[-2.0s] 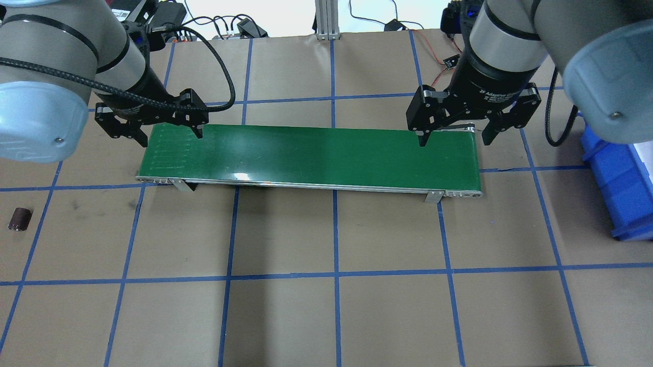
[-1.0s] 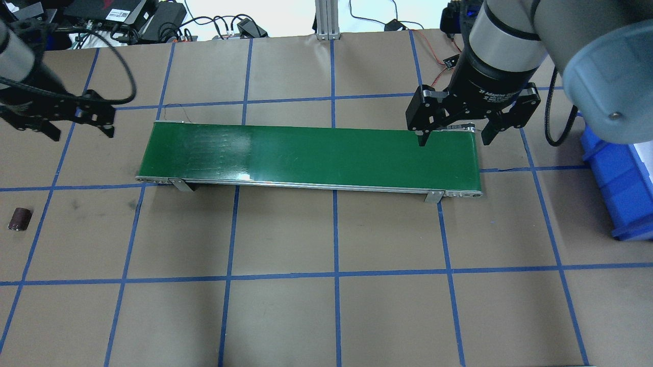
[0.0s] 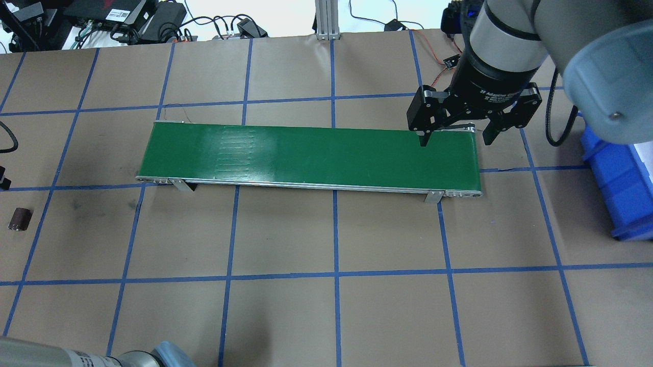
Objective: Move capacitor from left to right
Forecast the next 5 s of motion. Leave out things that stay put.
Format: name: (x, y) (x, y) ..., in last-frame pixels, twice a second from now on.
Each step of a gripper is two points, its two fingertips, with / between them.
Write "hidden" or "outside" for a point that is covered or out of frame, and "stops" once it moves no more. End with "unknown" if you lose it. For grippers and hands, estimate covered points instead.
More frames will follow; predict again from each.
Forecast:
dark cylindrical capacitor: (20, 219) (20, 219) (20, 219) (19, 219) (16, 218) hidden (54, 139) (86, 140) (124, 141) (158, 143) (161, 146)
robot's left gripper: outside/(10, 194) outside/(24, 209) outside/(33, 219) (5, 225)/(37, 223) (12, 230)/(25, 229) outside (37, 150)/(51, 153) (106, 134)/(119, 136) (137, 144)/(150, 145) (152, 149)/(164, 150) (149, 149)/(167, 149)

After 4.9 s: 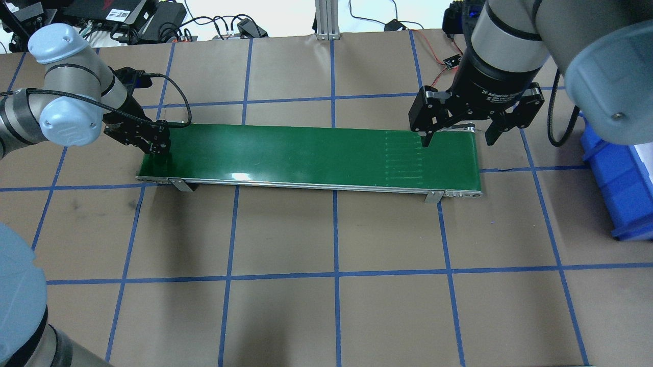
dark cylindrical capacitor: (160, 146) (169, 147) (213, 145) (221, 145) (231, 146) (245, 147) (267, 147) (285, 147) (302, 148) (318, 149) (335, 150)
robot's left gripper: (152, 151)/(165, 151) (134, 131)/(171, 131) (108, 125)/(154, 121) (110, 134)/(157, 130) (111, 137)/(158, 133) (109, 145)/(156, 142) stops
robot's right gripper: (427, 142)/(486, 140) (427, 141)/(485, 140) (426, 141)/(485, 140) (427, 142)/(485, 140) (417, 147)/(465, 143) (417, 148)/(457, 148) (418, 146)/(456, 148) (416, 151)/(453, 153) (409, 153)/(444, 156) stops

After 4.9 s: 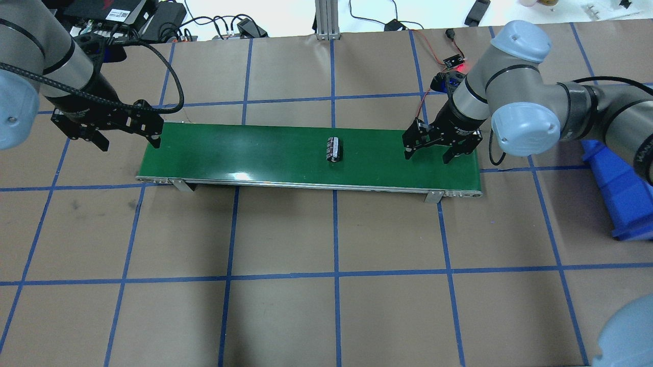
dark cylindrical capacitor: (334, 150) (345, 150) (368, 151) (384, 152) (403, 153) (420, 154) (434, 152) (488, 133) hidden hidden hidden
robot's right gripper: (409, 154)/(444, 158) (407, 152)/(443, 158) (396, 150)/(432, 157) (393, 152)/(430, 157) (396, 153)/(433, 157) (406, 157)/(439, 159) (425, 156)/(445, 155) (465, 132)/(480, 131) (564, 119)/(580, 116) outside outside

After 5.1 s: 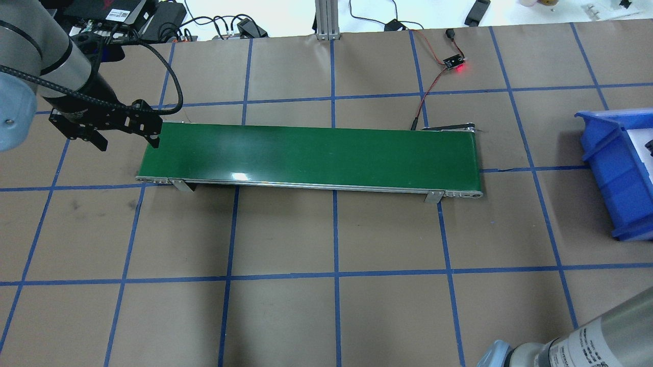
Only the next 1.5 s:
robot's right gripper: outside outside (607, 127)/(649, 113) (526, 119)/(575, 106)

